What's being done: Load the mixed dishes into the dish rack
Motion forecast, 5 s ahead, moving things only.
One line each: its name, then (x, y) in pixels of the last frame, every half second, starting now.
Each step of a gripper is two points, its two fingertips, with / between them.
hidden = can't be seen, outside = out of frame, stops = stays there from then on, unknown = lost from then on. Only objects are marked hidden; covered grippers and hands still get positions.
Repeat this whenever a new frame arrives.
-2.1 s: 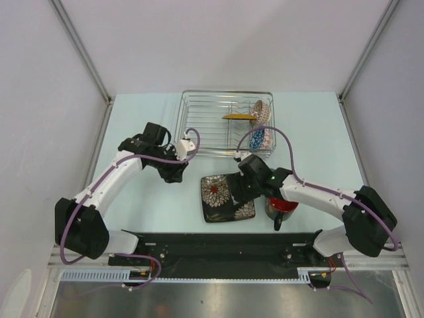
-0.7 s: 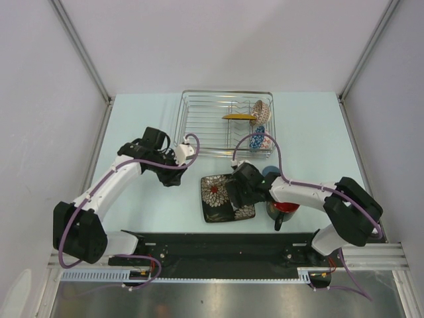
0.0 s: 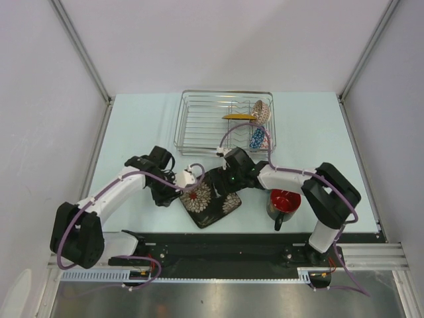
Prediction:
black floral square plate: (210, 198) (208, 199) (207, 200) (207, 199) (205, 199) (208, 199) (210, 188) (213, 148) (213, 119) (222, 120) (228, 125)
robot's left gripper: (166, 198)/(168, 205) (169, 211)/(170, 219) (176, 216)/(177, 223) (175, 216)/(177, 222) (177, 204)/(180, 210) (178, 202)/(181, 207) (180, 178)/(185, 187) (139, 115)/(153, 124) (143, 143)/(155, 149) (146, 149)/(157, 155) (147, 149)/(157, 155)
robot's right gripper: (212, 196)/(229, 190) (207, 196)/(224, 190) (209, 199)/(224, 192) (211, 199)/(224, 193) (209, 203)/(216, 200) (218, 208)/(218, 208) (218, 204)/(220, 204) (226, 164)/(228, 163) (235, 116)/(236, 114) (243, 119)/(244, 116) (247, 122)/(248, 120)

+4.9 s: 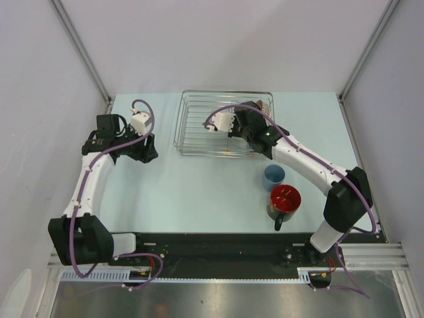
black floral square plate: (226, 125) (234, 127) (231, 132) stops
robot's left gripper: (146, 149)/(157, 155) (148, 151)/(158, 156) (148, 152)/(158, 157) (148, 152)/(158, 157) (147, 152)/(157, 157) (148, 152)/(157, 157) (148, 152)/(158, 156) (161, 151)/(170, 156) (163, 148)/(172, 153) (163, 142)/(172, 148) (171, 130)/(180, 134)
robot's right gripper: (246, 121)/(246, 118) (252, 123)/(253, 121) (248, 128)/(248, 126) (246, 129)/(246, 126) (243, 129)/(243, 127) (246, 139)/(251, 119) (250, 136)/(264, 115) (247, 176)/(269, 165) (259, 206)/(276, 199) (265, 207)/(278, 204) (266, 206)/(268, 206)

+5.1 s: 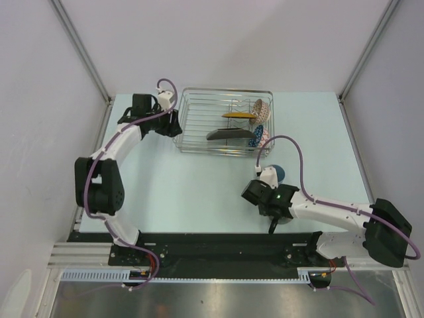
black floral square plate: (230, 134) (230, 134) (230, 135) (229, 142) (229, 153) (226, 155) (207, 144) (200, 142) stops
black patterned mug with red interior: (280, 208) (279, 209) (274, 195) (275, 179) (272, 169) (259, 161) (232, 135) (222, 117) (226, 120) (223, 117) (229, 95)
light blue cup: (274, 177) (274, 177) hidden hidden hidden (284, 196) (294, 211) (292, 215) (287, 219) (281, 223) (275, 225)
wire dish rack: (224, 122) (224, 122) (224, 122) (224, 128) (224, 138) (224, 140) (215, 134) stops
yellow plate: (239, 115) (239, 115) (239, 116) (238, 122) (239, 132) (240, 136) hidden hidden hidden hidden (232, 127)
brown patterned bowl: (260, 111) (260, 111) (260, 111) (260, 118) (261, 128) (262, 131) hidden (254, 127) stops
blue and red patterned bowl: (260, 136) (260, 136) (260, 137) (258, 145) (258, 155) hidden (248, 155) stops
robot's left gripper: (172, 128)/(181, 131) (171, 126)/(181, 129) (177, 136)/(184, 139) (175, 141)/(179, 143) (174, 151)/(178, 153) (171, 154)/(184, 161) (151, 104)/(171, 112) (157, 126)/(176, 133) (153, 130)/(172, 136) (157, 128)/(175, 135) (176, 101)/(190, 106)
robot's right gripper: (266, 207)/(269, 207) (265, 210)/(268, 210) (260, 193)/(263, 193) (263, 178)/(266, 177) (261, 168)/(264, 168) (248, 158)/(250, 158) (219, 128)/(221, 128) (215, 113)/(217, 113) (218, 118)/(219, 117) (215, 115)/(217, 115) (221, 92)/(223, 92)

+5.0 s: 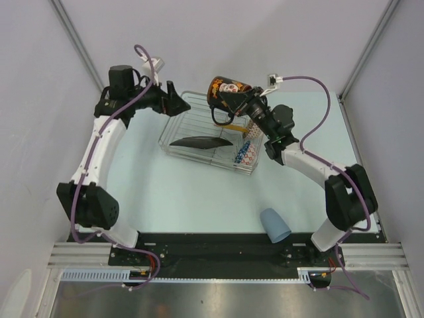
black patterned mug with red interior: (229, 95) (230, 93) (225, 95) (220, 97) (216, 93) (214, 92) (212, 93) (209, 93) (201, 91) (194, 71) (180, 74)
robot's left gripper: (176, 101)/(190, 106) (199, 128)/(206, 128) (210, 125)/(215, 121) (213, 119)/(217, 114) (216, 119)/(219, 114) (216, 117)/(218, 115) (215, 118)/(216, 116) (212, 118)/(213, 117) (206, 115)/(207, 112) (197, 95)/(198, 93) (181, 100)/(185, 99)
robot's right gripper: (221, 92)/(223, 92) (226, 87)/(226, 88) (221, 90)/(221, 91) (216, 92)/(216, 92) (210, 88)/(210, 89) (210, 87)/(210, 87) (209, 88)/(209, 89) (208, 85)/(207, 90) (215, 87)/(212, 94) (224, 95)/(221, 103) (253, 89)/(249, 92)

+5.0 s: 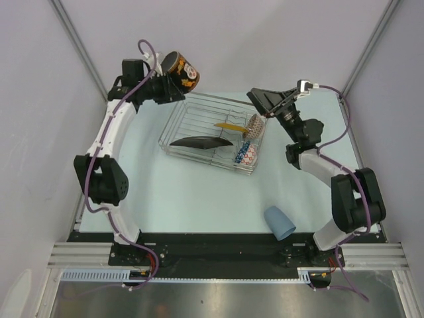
black patterned mug with red interior: (180, 73) (190, 121) (192, 120) (192, 118) (193, 117) (194, 119) (195, 120) (194, 120) (194, 118) (194, 117) (199, 116)
robot's left gripper: (182, 97)/(185, 96) (183, 116)/(186, 116) (189, 108)/(191, 109) (191, 103)/(193, 104) (189, 106)/(196, 108) (191, 101)/(201, 105) (196, 100)/(204, 105) (193, 105)/(200, 111) (199, 106)/(201, 108) (199, 106)/(201, 108) (192, 103)/(195, 103)
robot's right gripper: (252, 89)/(248, 92) (263, 95)/(260, 96) (265, 98)/(262, 100) (263, 100)/(261, 102) (261, 101)/(259, 104) (259, 104)/(257, 107) (258, 108)/(255, 113) (257, 114)/(255, 119) (259, 116)/(256, 122) (256, 119)/(254, 125) (253, 122)/(252, 127)

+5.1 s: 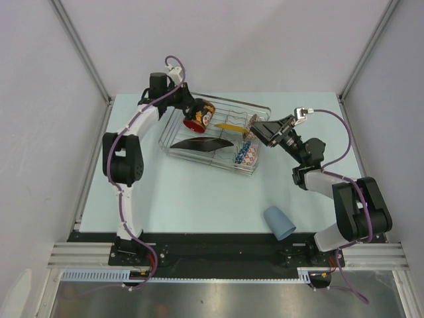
black patterned mug with red interior: (199, 115) (200, 109) (195, 103) (195, 103) (195, 110) (194, 111) (194, 113) (192, 116) stops
robot's left gripper: (195, 102)/(197, 102) (194, 97)/(196, 97) (187, 91)/(189, 91) (188, 93)/(191, 93) (187, 102)/(189, 103) (187, 104)/(190, 104) (185, 110)/(187, 111) (182, 124)/(184, 125) (181, 124)/(183, 125) (179, 128)/(185, 132) (182, 130)/(184, 131)
robot's right gripper: (252, 122)/(251, 127) (247, 126)/(248, 131) (246, 129)/(247, 134) (242, 133)/(244, 139) (241, 132)/(245, 139) (241, 134)/(245, 140) (242, 133)/(246, 139) stops

